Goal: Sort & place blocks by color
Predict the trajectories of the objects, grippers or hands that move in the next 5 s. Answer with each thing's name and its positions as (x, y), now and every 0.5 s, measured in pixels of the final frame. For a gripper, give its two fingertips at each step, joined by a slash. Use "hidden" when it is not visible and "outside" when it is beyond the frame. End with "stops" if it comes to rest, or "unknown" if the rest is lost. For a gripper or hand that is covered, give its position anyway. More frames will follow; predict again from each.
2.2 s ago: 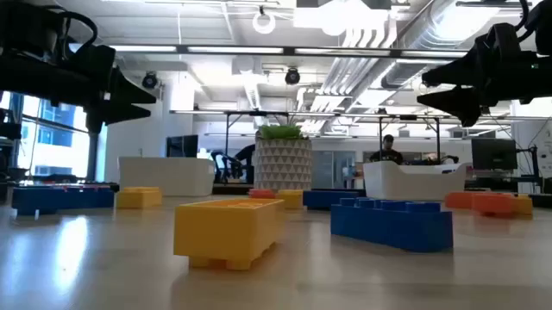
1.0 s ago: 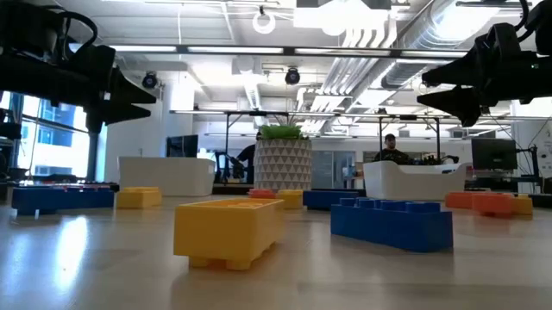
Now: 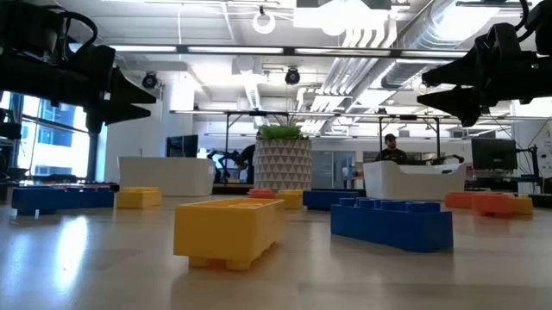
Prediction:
robot's left gripper: (152, 114)/(156, 102) (152, 114)/(156, 102) (152, 114)/(156, 102) (152, 114)/(156, 102) (151, 114)/(156, 102) (153, 85)/(157, 72) (146, 80)/(152, 68) (161, 91)/(171, 74) (149, 118)/(163, 105) (87, 143)/(90, 138) (80, 166)/(73, 167)

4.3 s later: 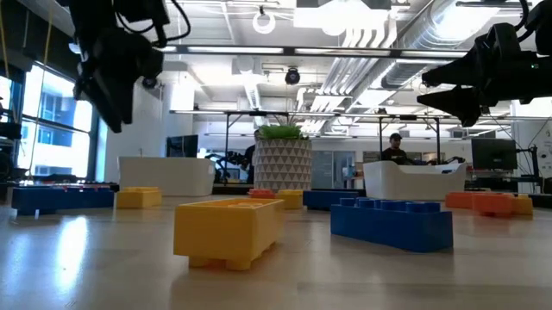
red block: (76, 192) (79, 190) (82, 189) (85, 187) (87, 189) (89, 187) (76, 149) (53, 107) hidden hidden hidden
robot's left gripper: (115, 133)/(124, 125) (81, 158)/(78, 158) (79, 173)/(69, 177) (81, 182)/(70, 185) (92, 188)/(83, 191) (88, 195)/(83, 197) (87, 156)/(86, 155) outside outside outside outside
robot's right gripper: (421, 80)/(417, 100) (421, 80)/(417, 100) (421, 80)/(417, 100) (421, 80)/(417, 100) (421, 80)/(417, 100) (421, 80)/(417, 100) (421, 80)/(417, 100) (421, 80)/(417, 100) (420, 77)/(417, 103) (419, 75)/(418, 106) (421, 61)/(418, 93)

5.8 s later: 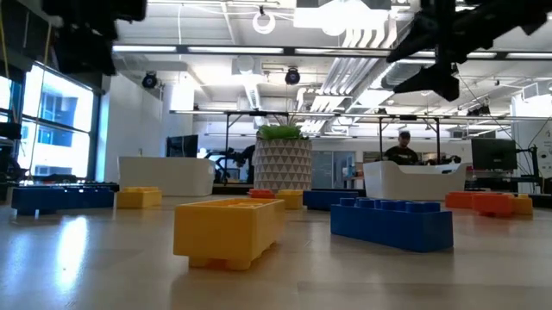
blue block: (331, 200) (331, 200) (331, 200) (332, 199) (332, 198) (341, 186) (364, 155) (386, 134) (406, 145) (413, 161) hidden
robot's left gripper: (117, 75)/(119, 45) (155, 99)/(168, 83) (159, 102)/(172, 89) (160, 102)/(172, 89) (160, 102)/(172, 89) (160, 102)/(172, 89) (161, 101)/(174, 88) (161, 101)/(174, 87) (160, 102)/(175, 88) (161, 106)/(176, 93) (157, 133)/(174, 123)
robot's right gripper: (384, 65)/(391, 91) (343, 84)/(355, 108) (324, 145)/(344, 160) (326, 187)/(348, 193) (333, 212)/(353, 212) (342, 208)/(351, 208) (364, 162)/(373, 161) (391, 136)/(399, 134) (412, 146)/(421, 142) (420, 164)/(427, 160) (421, 172)/(433, 167)

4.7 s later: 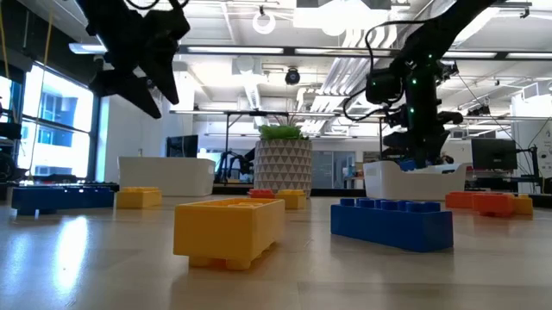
yellow block: (139, 198) (139, 198) (139, 198) (139, 198) (138, 198) (146, 194) (162, 188) (169, 174) (170, 153) (171, 139) (169, 154)
robot's left gripper: (160, 118)/(176, 106) (154, 140)/(173, 130) (146, 142)/(167, 133) (123, 147)/(148, 140) (127, 181)/(154, 177) (125, 204)/(153, 203) (145, 199)/(157, 199) (177, 157)/(185, 156) (176, 128)/(183, 128) (161, 146)/(166, 147) (159, 158)/(165, 160)
robot's right gripper: (422, 169)/(430, 165) (421, 172)/(433, 167) (420, 172)/(432, 166) (420, 171)/(432, 166) (420, 172)/(431, 167) (419, 172)/(430, 167) (416, 170)/(427, 166) (403, 141)/(417, 141) (393, 126)/(409, 131) (394, 116)/(413, 124) (405, 106)/(428, 116)

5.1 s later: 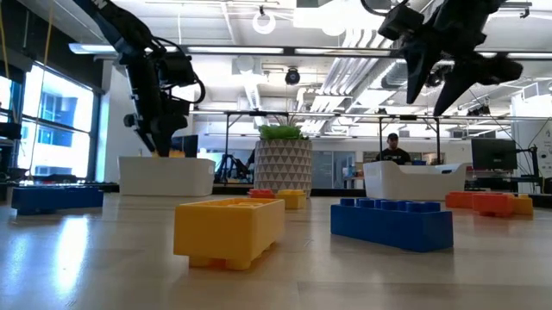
red block: (493, 204) (493, 204) (493, 204) (496, 204) (498, 204) (499, 204) (499, 204) (440, 157) (370, 97) (322, 40) (303, 6)
robot's left gripper: (159, 157)/(165, 160) (160, 157)/(168, 159) (180, 127)/(188, 128) (194, 118)/(204, 117) (189, 120)/(198, 117) (188, 113)/(196, 110) (188, 113)/(196, 110) (203, 108)/(211, 101) (226, 93)/(232, 80) (258, 55)/(257, 37) (274, 32)/(272, 4)
robot's right gripper: (411, 105)/(434, 116) (458, 109)/(479, 118) (475, 109)/(471, 118) (494, 130)/(457, 132) (513, 187)/(469, 183) (515, 217)/(472, 208) (509, 216)/(490, 211) (442, 177)/(437, 177) (355, 91)/(358, 100) (309, 26)/(311, 39) outside/(298, 11)

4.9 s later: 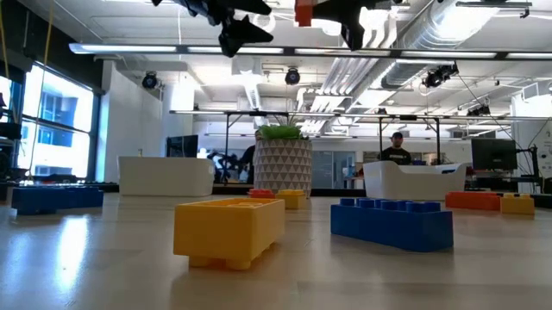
red block: (304, 6) (301, 5) (300, 5) (301, 7) (275, 18) (231, 36) (97, 19) hidden hidden hidden hidden
robot's left gripper: (272, 36)/(270, 11) (280, 25)/outside (300, 31)/outside (311, 28)/(313, 2) (309, 27)/(310, 13) (239, 60)/(240, 47) (82, 49)/(72, 30) outside outside outside (86, 32)/outside
robot's right gripper: outside/(299, 10) outside/(296, 7) outside/(296, 8) outside/(296, 9) outside/(298, 17) outside/(299, 21) (299, 14)/(303, 36) (305, 38)/(310, 56) (308, 44)/(313, 61) (312, 50)/(319, 69) outside/(309, 22)

